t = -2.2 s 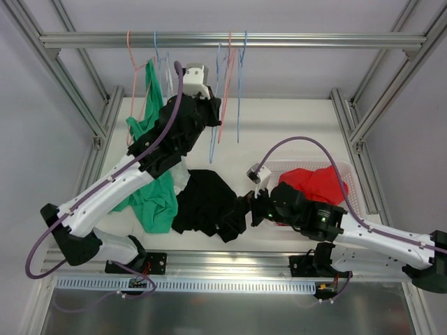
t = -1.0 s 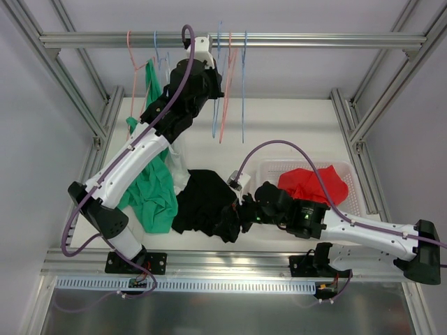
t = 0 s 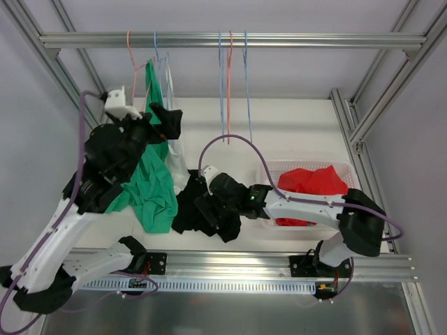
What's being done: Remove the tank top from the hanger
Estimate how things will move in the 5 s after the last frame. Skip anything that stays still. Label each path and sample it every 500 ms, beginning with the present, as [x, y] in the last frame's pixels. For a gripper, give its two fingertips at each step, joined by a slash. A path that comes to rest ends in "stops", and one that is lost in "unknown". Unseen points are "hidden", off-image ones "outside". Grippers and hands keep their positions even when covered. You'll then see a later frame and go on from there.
black tank top: [207, 204] [208, 210] [232, 205] [276, 178] [306, 177] [295, 189] [286, 195] stops
robot's left gripper: [153, 112]/[182, 110] [116, 158]/[145, 157] [117, 175]/[146, 175] [118, 176]/[146, 175] [118, 176]/[146, 175] [118, 176]/[146, 175] [117, 175]/[145, 175] [129, 140]/[160, 140] [150, 96]/[178, 95] [162, 87]/[170, 87] [166, 86]/[167, 86]
robot's right gripper: [205, 215]/[223, 198] [222, 213]/[222, 212] [244, 194]/[244, 193] [294, 158]/[295, 157] [319, 156]/[320, 156] [296, 181]/[297, 181] [284, 201]/[284, 201] [285, 183]/[308, 187] [293, 183]/[316, 183] [289, 187]/[311, 186] [288, 188]/[311, 187]

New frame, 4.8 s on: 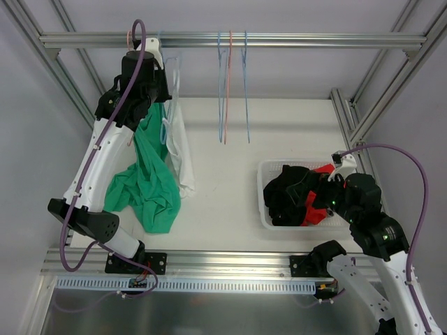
white tank top: [180, 143] [178, 141] [175, 141] [176, 165] [179, 194] [178, 198] [179, 197] [214, 196] [219, 212] [218, 227] [217, 226]
blue wire hanger: [168, 89] [171, 83] [167, 96] [171, 153] [183, 210] [185, 220] [184, 219] [187, 192] [216, 150] [239, 122] [223, 105]
robot's left gripper: [166, 87]/[166, 87] [169, 76]/[169, 76] [166, 90]/[166, 90] [160, 155]/[160, 155] [179, 217]/[179, 217] [179, 221]/[179, 221] [179, 220]/[179, 220] [167, 200]/[167, 200] [184, 124]/[184, 124] [222, 139]/[222, 139] [209, 129]/[210, 130]
robot's right gripper: [288, 188]/[311, 187] [288, 187]/[311, 186] [286, 187]/[307, 185] [271, 196]/[284, 184] [239, 209]/[249, 198] [223, 199]/[232, 192] [221, 189]/[221, 189] [278, 147]/[278, 147] [253, 163]/[253, 163] [227, 200]/[227, 200] [218, 211]/[218, 211]

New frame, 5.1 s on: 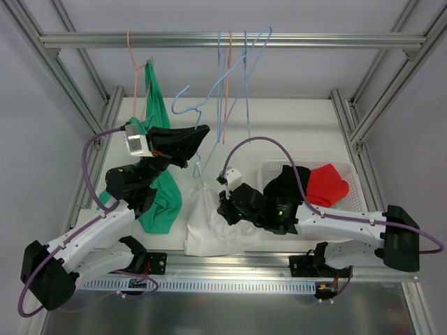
white tank top: [217, 225] [217, 231] [217, 230] [217, 230] [217, 230] [217, 230] [217, 230] [217, 229] [234, 205] [303, 174] [321, 191]
blue wire hanger: [220, 101] [165, 70] [174, 104] [193, 107] [201, 90] [204, 85] stops
robot's left gripper: [207, 126]/[207, 126] [168, 107]/[168, 108] [154, 138]/[154, 138] [192, 117]/[192, 117] [208, 79]/[208, 79] [202, 91]/[207, 90] [142, 104]/[170, 100] [119, 156]/[148, 155] [125, 179]/[152, 181] stops
robot's right gripper: [218, 210]/[218, 210] [227, 212]/[227, 212] [222, 208]/[243, 195] [242, 204]/[261, 190] [242, 209]/[262, 195] [228, 216]/[248, 200] [213, 224]/[232, 209] [213, 222]/[215, 220] [235, 200]/[235, 200] [309, 168]/[309, 168] [337, 170]/[337, 170]

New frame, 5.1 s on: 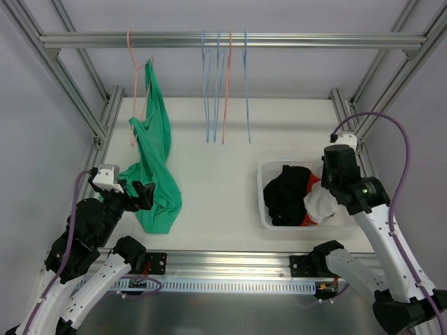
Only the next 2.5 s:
robot's left gripper: [126, 179]/[154, 182] [125, 179]/[152, 182] [115, 177]/[143, 174] [106, 178]/[135, 174] [121, 184]/[148, 186] [125, 184]/[152, 187]
robot's right gripper: [332, 175]/[332, 175] [307, 200]/[312, 201] [312, 176]/[339, 184] [337, 187]/[370, 190] [333, 200]/[365, 202] [329, 197]/[360, 198]

